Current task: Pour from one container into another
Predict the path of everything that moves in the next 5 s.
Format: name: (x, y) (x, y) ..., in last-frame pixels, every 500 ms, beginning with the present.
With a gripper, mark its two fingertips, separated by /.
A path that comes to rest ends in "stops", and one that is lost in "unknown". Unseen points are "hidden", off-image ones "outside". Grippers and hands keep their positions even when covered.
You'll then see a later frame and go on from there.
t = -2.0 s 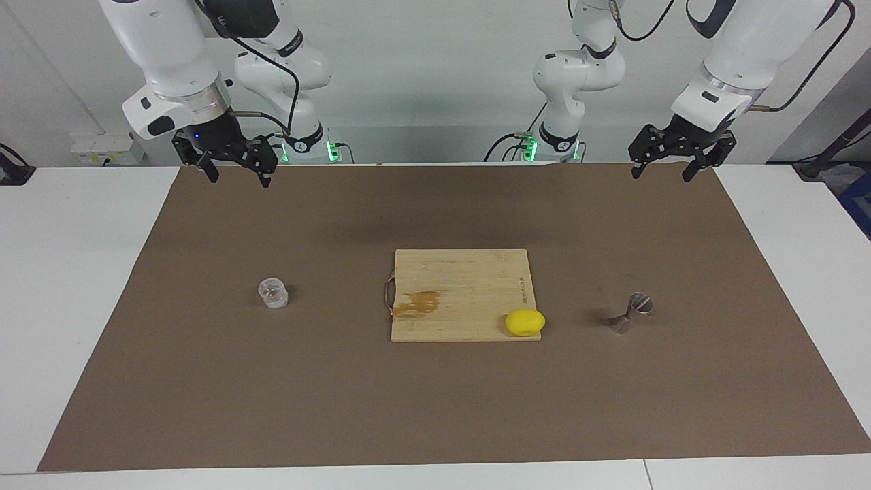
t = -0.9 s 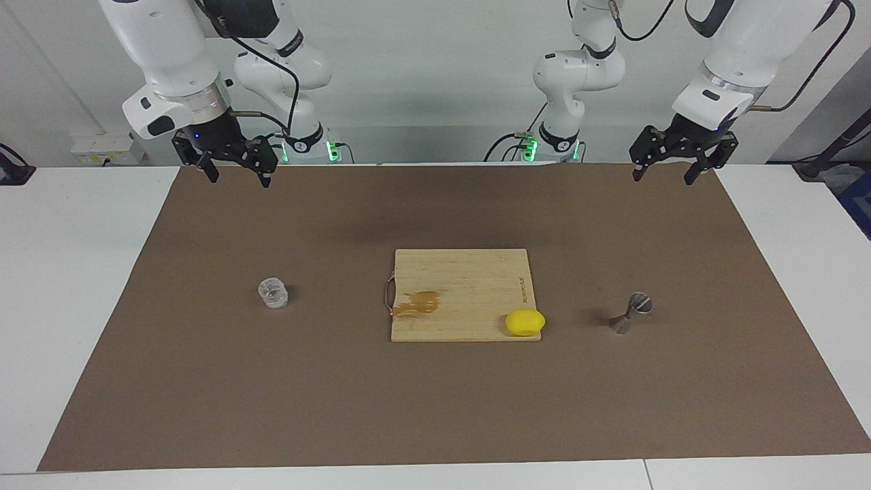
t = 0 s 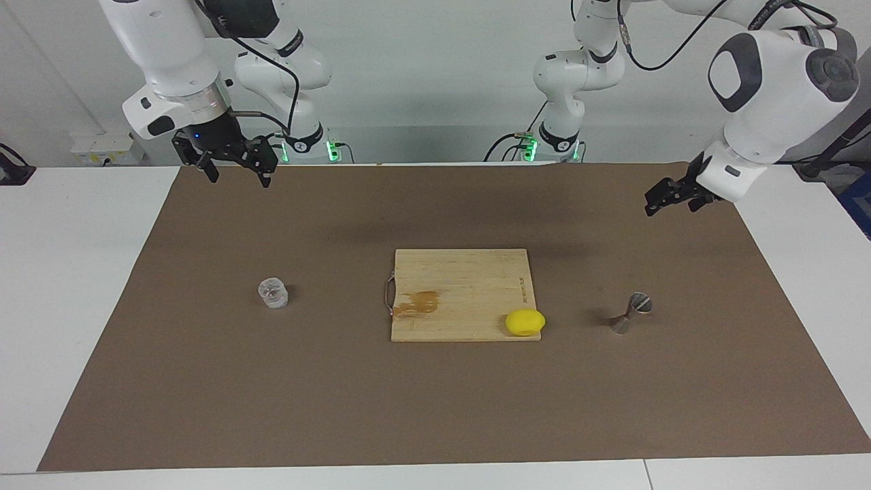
robot's left gripper: (652, 213)/(691, 208) (673, 248)/(687, 226) (700, 284)/(679, 250) (680, 291)/(656, 257) (675, 302)/(646, 269) (662, 312)/(632, 280) (660, 314)/(629, 282) (654, 316)/(625, 286) (652, 316)/(625, 290) (646, 313)/(630, 296) (636, 307)/(621, 289)

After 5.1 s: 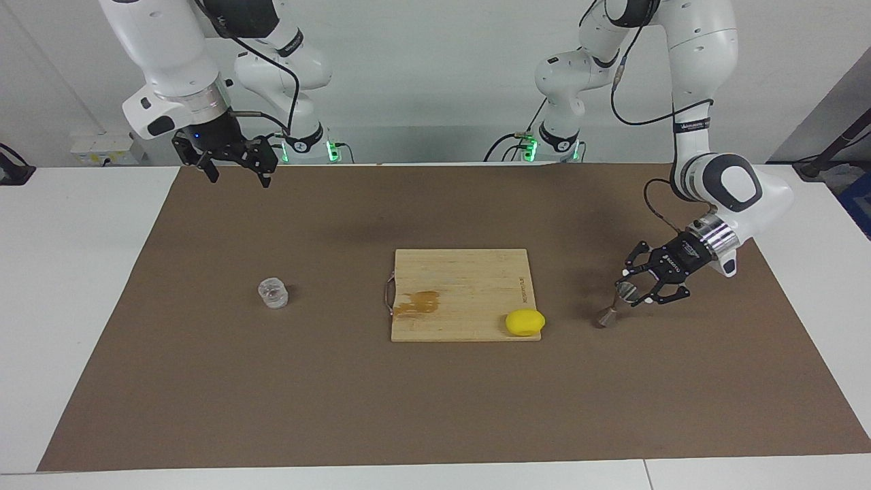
metal jigger: (616, 304) (577, 284) (510, 275) (459, 274) (435, 277) (426, 281) stops
robot's left gripper: (634, 305)/(619, 288) (594, 282)/(581, 263) (520, 275)/(509, 255) (467, 277)/(453, 260) (438, 277)/(424, 261) (432, 281)/(419, 265) (428, 281)/(416, 266) (429, 277)/(407, 248) (425, 260)/(404, 230) (447, 256)/(439, 225) (523, 256)/(527, 228)
robot's right gripper: (218, 178)/(266, 183) (218, 178)/(266, 183) (218, 178)/(266, 183) (218, 178)/(266, 183) (218, 178)/(266, 183) (218, 178)/(266, 183) (218, 178)/(266, 183) (199, 175)/(245, 182) (200, 181)/(241, 191) (218, 220)/(243, 241) (227, 264)/(242, 291)

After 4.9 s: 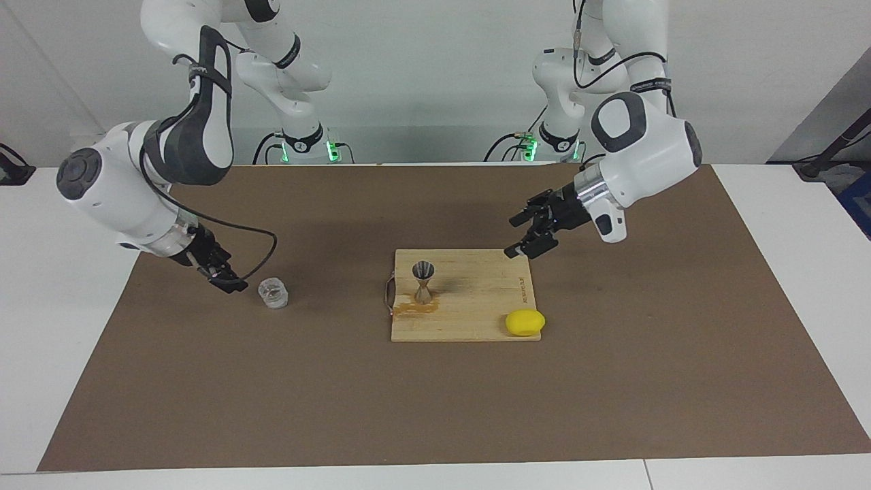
small clear glass: (274, 293) (274, 293) (274, 293) (274, 293) (274, 293) (274, 293) (273, 293) (272, 293) (286, 290) (329, 283) (372, 273)
robot's left gripper: (509, 254)/(512, 225) (587, 256)/(598, 231) (633, 242)/(662, 230) (645, 208)/(688, 207) (649, 174)/(694, 175) stops
robot's right gripper: (227, 259)/(243, 286) (228, 275)/(238, 304) (236, 285)/(241, 317) (250, 284)/(254, 316) (260, 283)/(264, 314) (267, 283)/(270, 315) (281, 289)/(284, 310) (277, 292)/(278, 309) (293, 288)/(292, 307) (333, 284)/(332, 304) (372, 273)/(373, 293)

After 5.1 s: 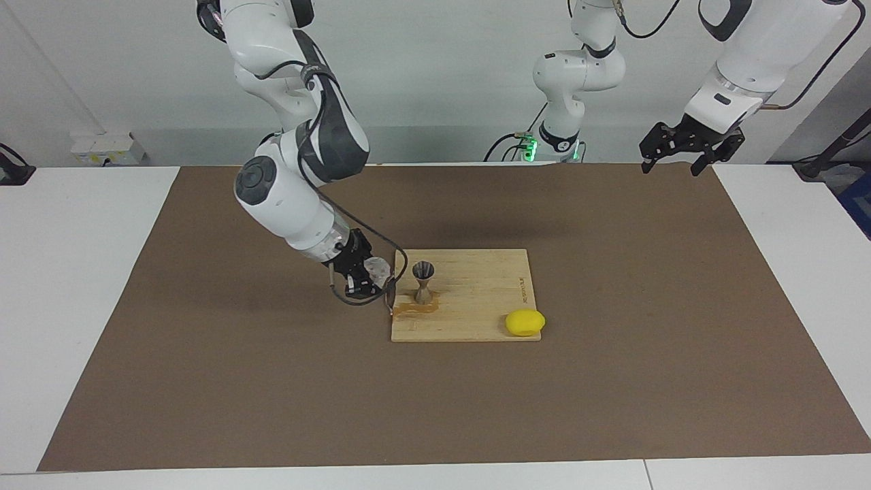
small clear glass: (377, 272) (393, 267) (393, 272) (398, 275) (399, 275) (400, 273) (402, 271) (402, 270) (398, 274) (388, 276) (337, 289)
robot's right gripper: (377, 272)/(378, 292) (389, 268)/(393, 286) (391, 272)/(397, 289) (396, 273)/(404, 290) (395, 276)/(404, 292) (397, 274)/(408, 289) (397, 272)/(408, 288) (399, 271)/(410, 286) (393, 274)/(402, 290) (389, 276)/(395, 293) (342, 290)/(344, 309)

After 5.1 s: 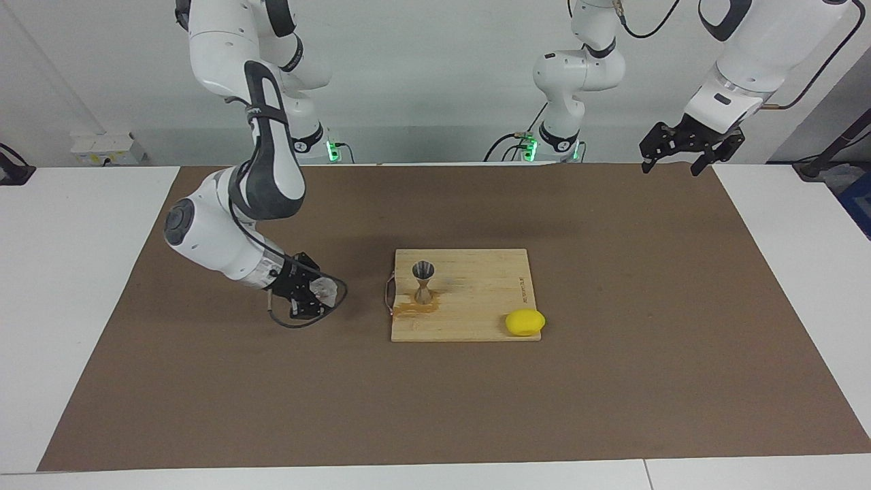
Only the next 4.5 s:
small clear glass: (323, 293) (290, 293) (276, 293) stops
robot's right gripper: (329, 291)/(329, 310) (297, 290)/(298, 308) (281, 290)/(282, 306) (275, 285)/(274, 315) (254, 275)/(257, 305) (263, 262)/(289, 281) (274, 248)/(310, 258) (234, 206)/(277, 215) (205, 183)/(252, 193) (205, 176)/(253, 184)

